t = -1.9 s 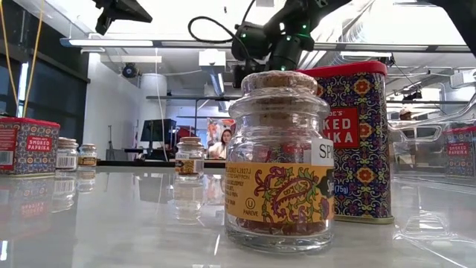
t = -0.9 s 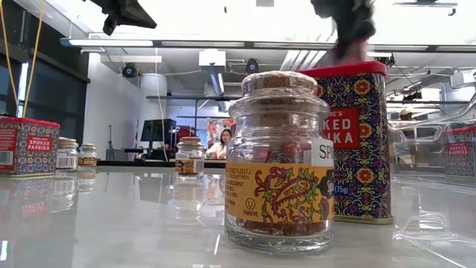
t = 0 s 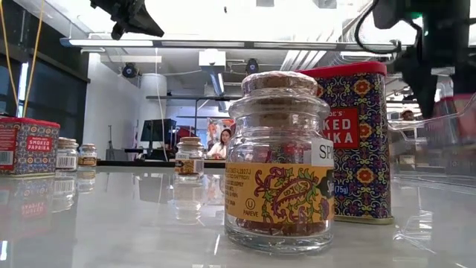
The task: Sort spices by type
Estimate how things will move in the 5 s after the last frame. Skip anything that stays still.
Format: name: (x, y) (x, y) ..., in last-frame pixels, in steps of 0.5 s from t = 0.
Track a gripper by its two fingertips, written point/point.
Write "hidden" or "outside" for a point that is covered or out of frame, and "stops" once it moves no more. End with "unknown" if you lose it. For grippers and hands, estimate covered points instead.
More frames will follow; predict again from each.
smoked paprika tin: (452, 127) (447, 151) (447, 151) (447, 151) (447, 151) (441, 152) stops
robot's right gripper: (429, 118)/(459, 115) (421, 132)/(457, 130) (410, 91)/(437, 93) (452, 116)/(452, 116) (468, 132)/(468, 132) (465, 129)/(465, 129) (413, 135)/(413, 135) (430, 132)/(430, 132) (427, 127)/(427, 127) (366, 86)/(366, 86) (240, 55)/(243, 67)

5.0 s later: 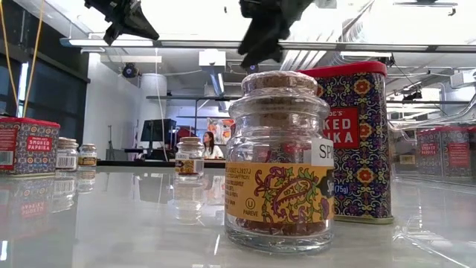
smoked paprika tin: hidden hidden hidden hidden (318, 76) (383, 76) (426, 96) (421, 112) (415, 116) (408, 121) (411, 139)
robot's left gripper: (159, 38)/(159, 38) (155, 40)/(155, 40) (151, 40)/(151, 40) (161, 31)/(161, 31) (187, 34)/(187, 34) (206, 42)/(206, 42) (207, 40)/(207, 40) (206, 42)/(206, 42) (204, 47)/(204, 47) stops
robot's right gripper: (240, 55)/(243, 67) (252, 90)/(242, 106) (266, 124)/(252, 132) (259, 145)/(251, 146) (280, 98)/(278, 100) (381, 61)/(395, 68) (416, 91)/(443, 92) (409, 119)/(437, 115) (404, 120)/(432, 116) (396, 120)/(424, 118) (393, 120)/(425, 117)

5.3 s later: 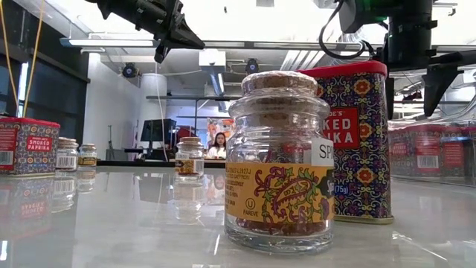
smoked paprika tin: (25, 147) (25, 147) (25, 147) (25, 147) (25, 147) (25, 147) (25, 147) (25, 147) (25, 147) (112, 149) (165, 150)
robot's left gripper: (204, 47)/(204, 47) (204, 48)/(204, 48) (204, 48)/(204, 48) (203, 48)/(203, 48) (203, 48)/(203, 48) (203, 49)/(203, 49) (177, 50)/(177, 50) (37, 77)/(37, 77) (22, 113)/(22, 113) (73, 118)/(73, 118) (200, 138)/(200, 138)
robot's right gripper: (390, 120)/(428, 117) (407, 96)/(443, 93) (436, 97)/(462, 93) (452, 139)/(453, 138) (429, 142)/(429, 142) (444, 93)/(445, 93) (313, 39)/(313, 39) (285, 64)/(285, 64) (282, 62)/(282, 62) (281, 60)/(281, 60) (275, 54)/(275, 54)

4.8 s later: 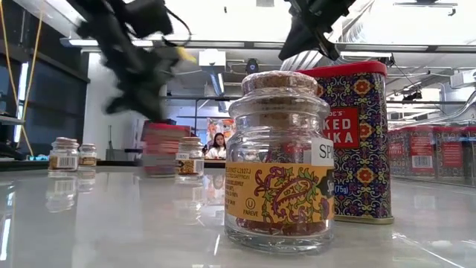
smoked paprika tin: (165, 150) hidden hidden hidden hidden hidden hidden hidden (398, 75) (427, 108) (456, 142)
robot's left gripper: (156, 136)/(156, 136) (242, 139)/(242, 139) (245, 106)/(245, 106) (192, 42)/(192, 42) (171, 36)/(171, 36) (171, 39)/(171, 39) (171, 40)/(171, 40) (173, 37)/(173, 37) (172, 40)/(172, 40) stops
robot's right gripper: (280, 59)/(280, 59) (274, 50)/(274, 50) (282, 25)/(282, 25) (256, 55)/(257, 72) (256, 104)/(241, 112) (283, 131)/(262, 135) (279, 147)/(262, 146) (288, 111)/(286, 115) (420, 54)/(435, 60) outside outside

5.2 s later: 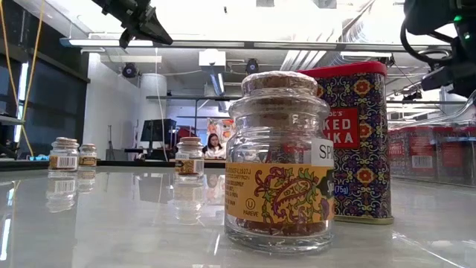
smoked paprika tin: (338, 143) (338, 143) (338, 143) (338, 143) (338, 143) (338, 143) (338, 143) (338, 143) (338, 143) (323, 126) (335, 75)
robot's left gripper: (172, 43)/(172, 43) (172, 43)/(172, 43) (171, 44)/(171, 44) (165, 53)/(165, 53) (158, 58)/(158, 58) (158, 57)/(158, 57) (163, 68)/(163, 68) stops
robot's right gripper: outside outside (466, 85)/outside (295, 15)/(314, 42) (286, 11)/(279, 32) outside outside/(326, 57) (319, 59)/(327, 109) (318, 58)/(319, 114) (319, 126)/(326, 160) (304, 57)/(309, 72)

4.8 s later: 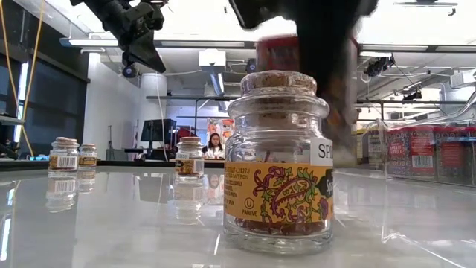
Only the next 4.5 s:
smoked paprika tin: (306, 101) (377, 36) (472, 84) (473, 125) (469, 154) stops
robot's left gripper: (164, 71)/(164, 71) (165, 71)/(165, 71) (165, 71)/(165, 71) (169, 68)/(169, 68) (169, 68)/(169, 68) (169, 68)/(169, 68) (170, 72)/(170, 72) (171, 80)/(171, 80) stops
robot's right gripper: (308, 101)/(314, 122) (377, 41)/(386, 46) outside outside outside outside (468, 94)/outside outside outside outside

